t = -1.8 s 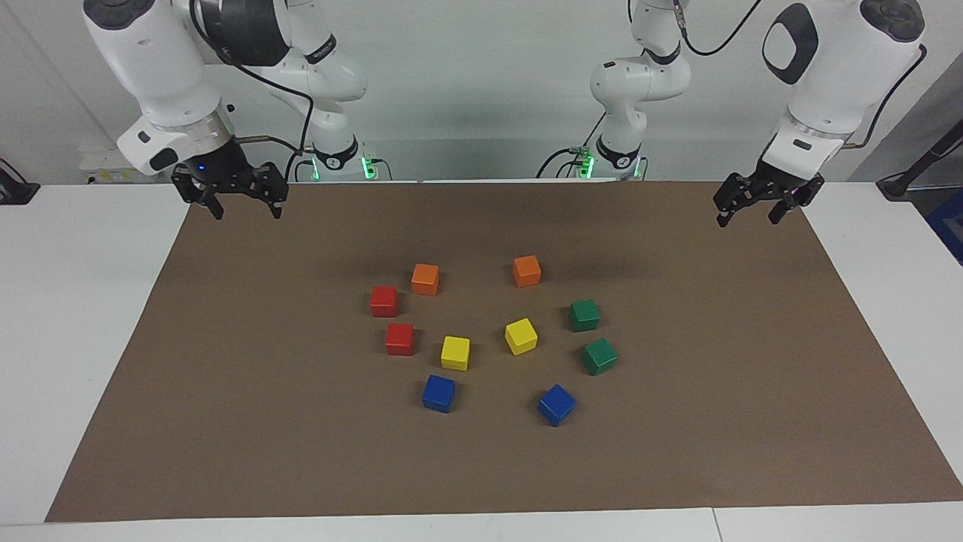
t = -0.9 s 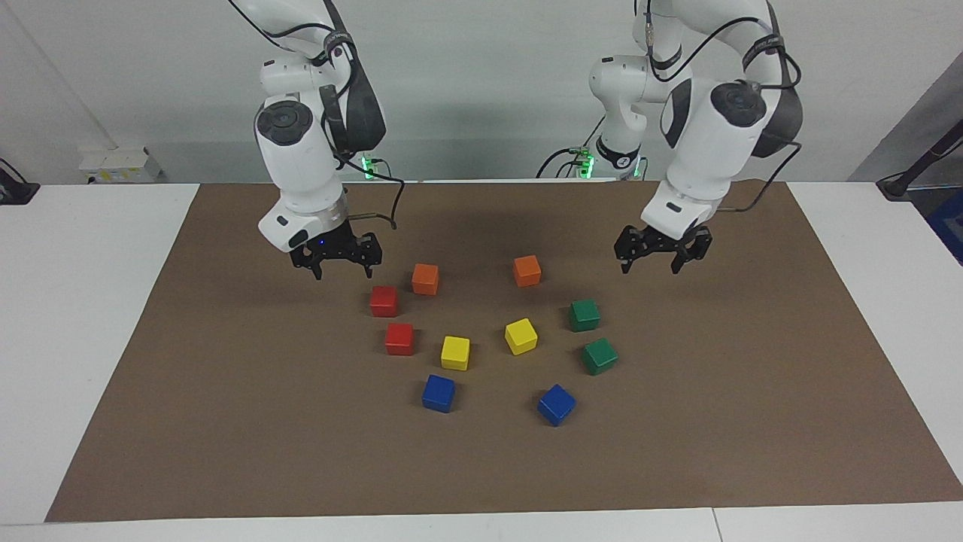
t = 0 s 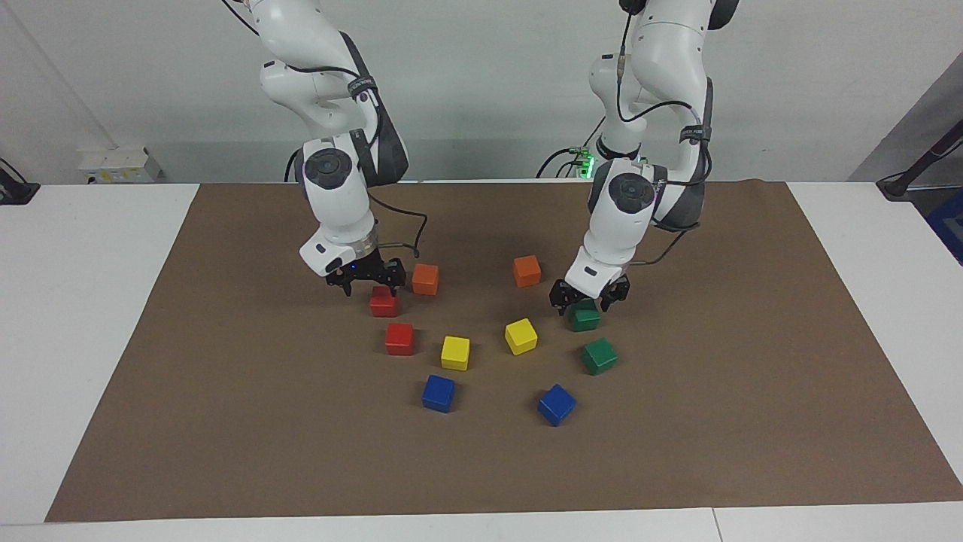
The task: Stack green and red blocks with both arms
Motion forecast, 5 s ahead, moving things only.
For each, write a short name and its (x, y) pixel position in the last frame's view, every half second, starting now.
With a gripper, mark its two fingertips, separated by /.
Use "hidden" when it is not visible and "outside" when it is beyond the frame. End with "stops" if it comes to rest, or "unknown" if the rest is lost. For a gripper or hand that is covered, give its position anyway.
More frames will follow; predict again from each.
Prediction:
red block: (384, 301) (384, 301) (384, 301) (373, 304) (292, 320) (244, 327) (243, 329) stops
green block: (584, 315) (584, 315) (584, 315) (600, 319) (701, 307) (766, 297) (753, 301) (750, 308) stops
robot's left gripper: (563, 314)/(602, 310) (563, 320)/(600, 315) (565, 324)/(599, 319) (584, 330)/(606, 327) (690, 316)/(714, 312) (763, 301)/(787, 298) (736, 311)/(757, 308) (735, 317)/(757, 315) (738, 320)/(759, 318) (737, 314)/(775, 312) (738, 311)/(781, 307)
robot's right gripper: (351, 294)/(393, 295) (358, 296)/(398, 297) (360, 300)/(399, 301) (369, 303)/(392, 304) (277, 322)/(304, 319) (234, 329)/(261, 326) (232, 331)/(258, 327) (235, 335)/(260, 331) (237, 337)/(262, 333) (228, 336)/(268, 330) (224, 326)/(271, 319)

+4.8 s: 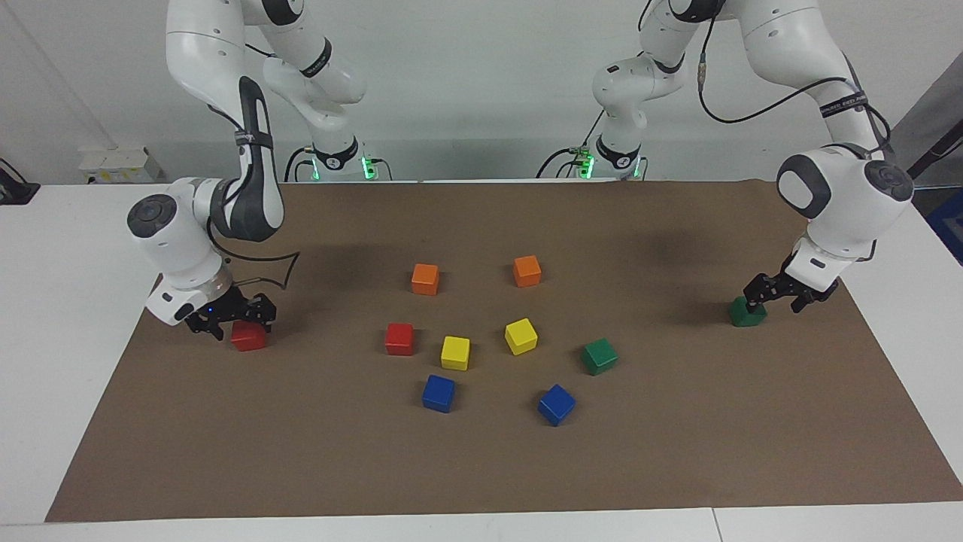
red block: (399, 339) (399, 339) (399, 339) (399, 339) (399, 339) (399, 339) (399, 339) (399, 339) (395, 339) (382, 340) (291, 325)
green block: (599, 355) (599, 355) (599, 355) (599, 355) (599, 355) (599, 355) (598, 355) (624, 345) (703, 321) (778, 298) (768, 300)
robot's left gripper: (753, 310)/(795, 309) (681, 320)/(722, 310) (618, 348)/(655, 331) (608, 374)/(641, 353) (597, 379)/(629, 359) (596, 377)/(627, 361) (598, 374)/(618, 364) (612, 370)/(633, 360) (723, 328)/(749, 325) (777, 309)/(803, 310) (761, 311)/(786, 313)
robot's right gripper: (222, 336)/(267, 329) (256, 308)/(306, 304) (338, 295)/(383, 301) (356, 307)/(399, 314) (370, 318)/(412, 324) (371, 331)/(414, 336) (373, 336)/(415, 340) (377, 338)/(418, 341) (380, 340)/(417, 342) (376, 342)/(399, 344) (274, 327)/(302, 325)

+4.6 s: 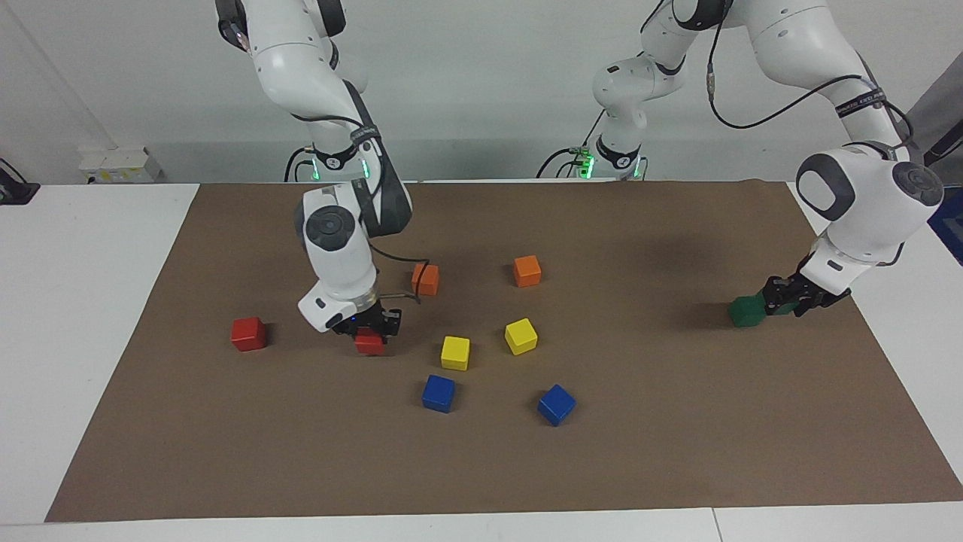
red block: (369, 339) (267, 321) (240, 316) (229, 316) (233, 320) stops
robot's left gripper: (772, 311)/(797, 312) (760, 310)/(786, 312) (755, 310)/(779, 312) (754, 310)/(779, 312) (753, 310)/(781, 312) (749, 306)/(793, 310) (770, 300)/(817, 303) (767, 281)/(815, 279) (753, 238)/(801, 234) (731, 215)/(780, 212) (729, 215)/(777, 212)
robot's right gripper: (361, 341)/(385, 342) (255, 322)/(283, 319) (218, 313)/(245, 309) (220, 319)/(247, 316) (225, 321)/(252, 317) stops

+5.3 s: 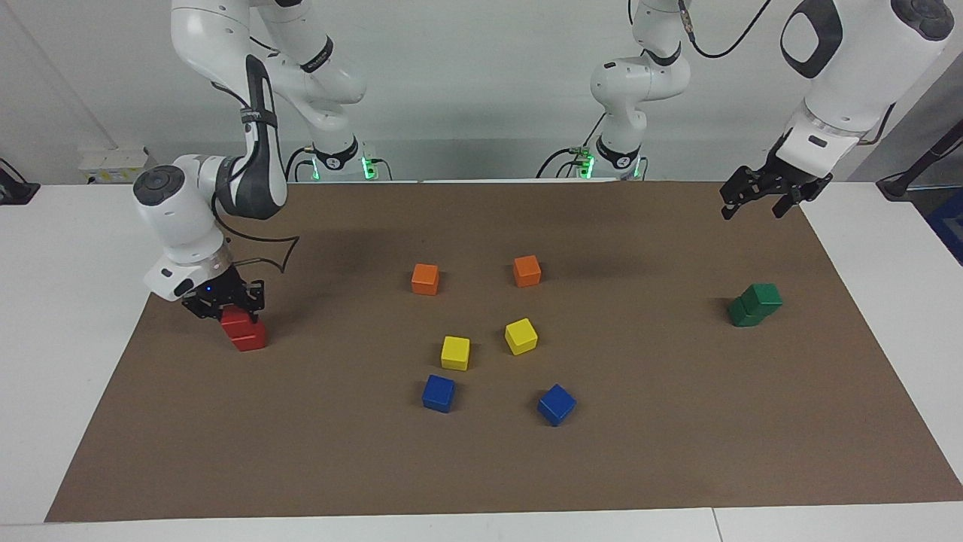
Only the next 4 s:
robot's right gripper: (227, 324)/(254, 320) (226, 323)/(259, 318) (216, 323)/(262, 317) (215, 314)/(263, 308) (230, 253)/(281, 250) (228, 220)/(281, 216) (209, 227)/(264, 224) (202, 227)/(258, 225) (200, 228)/(256, 225)

